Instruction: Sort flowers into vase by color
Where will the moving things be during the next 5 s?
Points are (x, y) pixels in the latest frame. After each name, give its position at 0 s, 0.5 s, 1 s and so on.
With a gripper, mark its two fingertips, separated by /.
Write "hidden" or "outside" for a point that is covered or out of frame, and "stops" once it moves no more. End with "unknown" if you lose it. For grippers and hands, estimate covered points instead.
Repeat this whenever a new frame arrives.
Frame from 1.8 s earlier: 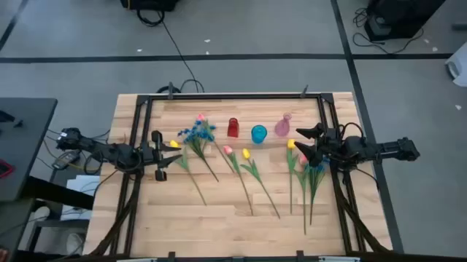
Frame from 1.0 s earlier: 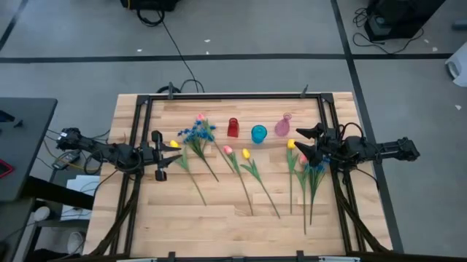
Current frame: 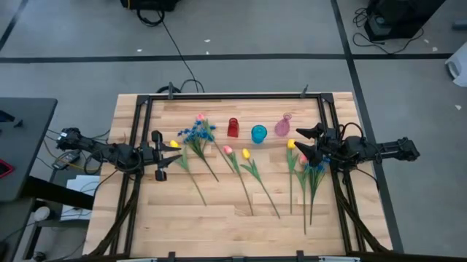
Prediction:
robot's left gripper: (181, 150)/(182, 155) (181, 150)/(182, 155) (181, 150)/(182, 155) (181, 150)/(182, 155) (181, 150)/(182, 155) (181, 149)/(182, 154) (180, 147)/(180, 153) (177, 144)/(177, 149) stops
robot's right gripper: (294, 142)/(296, 129) (294, 142)/(296, 129) (294, 142)/(296, 129) (294, 142)/(296, 129) (294, 142)/(296, 129) (294, 142)/(296, 129) (294, 142)/(296, 129) (302, 136)/(302, 124) (312, 121)/(312, 113) (295, 137)/(294, 127) (254, 149)/(259, 137)

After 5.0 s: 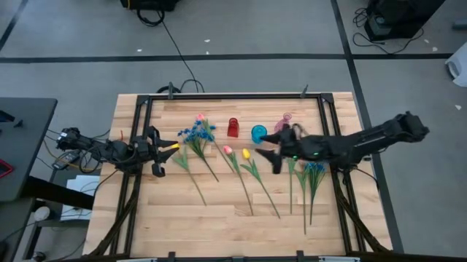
yellow tulip: (258, 179) (258, 179) (258, 179) (258, 179) (258, 180) (257, 181) (250, 170) (235, 146) (225, 112) (231, 98) (250, 95)
robot's right gripper: (254, 149)/(259, 137) (241, 157)/(246, 147) (262, 177)/(268, 170) (261, 186)/(266, 180) (258, 185)/(262, 180) (259, 186)/(260, 186) (255, 175)/(255, 174) (235, 151)/(235, 151) (224, 108)/(224, 108) (228, 98)/(228, 98) (259, 94)/(259, 94)

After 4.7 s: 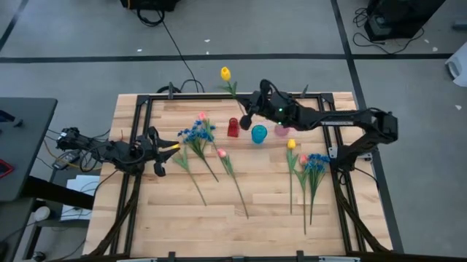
yellow tulip: (235, 97) (260, 94) (286, 91) (287, 92) (287, 97) (284, 109) stops
robot's right gripper: (236, 96)/(236, 95) (272, 94)/(272, 94) (286, 95)/(286, 95) (287, 94)/(287, 94) (287, 99)/(287, 99) (283, 110)/(287, 107) (283, 125)/(290, 121) (280, 163)/(286, 160) (288, 175)/(292, 173) stops

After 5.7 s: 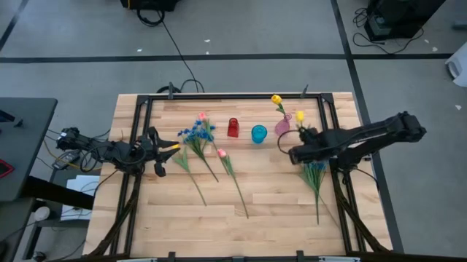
yellow tulip: (304, 144) (304, 103) (306, 82) (299, 84) (293, 96) (289, 102) (287, 105) (285, 108) stops
blue flower bunch: (316, 178) (316, 178) (316, 178) (316, 178) (316, 178) (316, 178) (316, 178) (316, 178) (316, 178) (315, 178) (307, 180)
robot's right gripper: (306, 151)/(306, 151) (302, 109)/(302, 109) (300, 87)/(300, 87) (295, 91)/(295, 91) (290, 102)/(290, 102) (281, 114)/(287, 110) (283, 129)/(289, 124) (294, 188)/(298, 185) (311, 199)/(314, 195) (316, 199)/(319, 196) (314, 199)/(315, 199)

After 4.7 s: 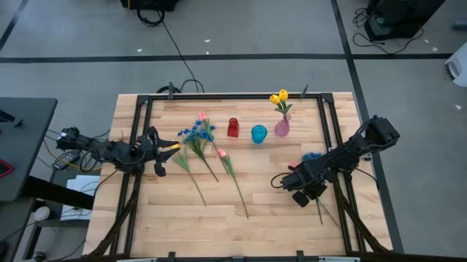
pink tulip: (312, 191) (302, 193) (270, 164) (242, 125) (238, 107) (233, 113) (227, 118) (224, 120) stops
blue flower bunch: (314, 178) (301, 180) stops
robot's left gripper: (179, 143)/(180, 148) (179, 143)/(180, 148) (179, 143)/(180, 148) (179, 143)/(180, 148) (179, 143)/(180, 148) (179, 143)/(180, 148) (179, 143)/(180, 148) (179, 143)/(180, 148) (177, 144)/(178, 150) (178, 149)/(178, 155) (178, 153)/(178, 158)
robot's right gripper: (315, 199)/(318, 197) (308, 201)/(308, 201) (272, 172)/(273, 172) (236, 124)/(236, 124) (238, 106)/(238, 106) (233, 114)/(233, 113) (235, 120)/(239, 114) (235, 144)/(239, 138) (228, 175)/(233, 171) (233, 180)/(237, 177) (232, 181)/(236, 177)

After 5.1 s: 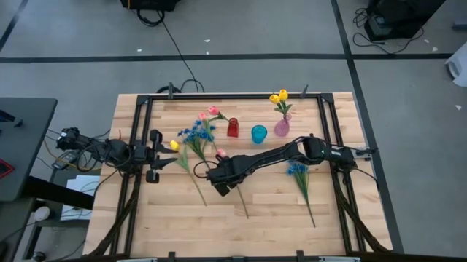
pink tulip: (233, 178) (235, 180) (243, 156) (233, 115) (221, 87) (218, 85) (222, 91) (225, 97) (228, 103) (227, 108) (224, 113)
robot's right gripper: (232, 181)/(236, 178) (236, 180)/(237, 180) (254, 157)/(254, 157) (235, 114)/(235, 114) (223, 87)/(223, 87) (225, 85)/(225, 85) (230, 100)/(230, 100) (232, 102)/(232, 102) (230, 100)/(230, 100) (228, 113)/(230, 111) (231, 132)/(236, 127)

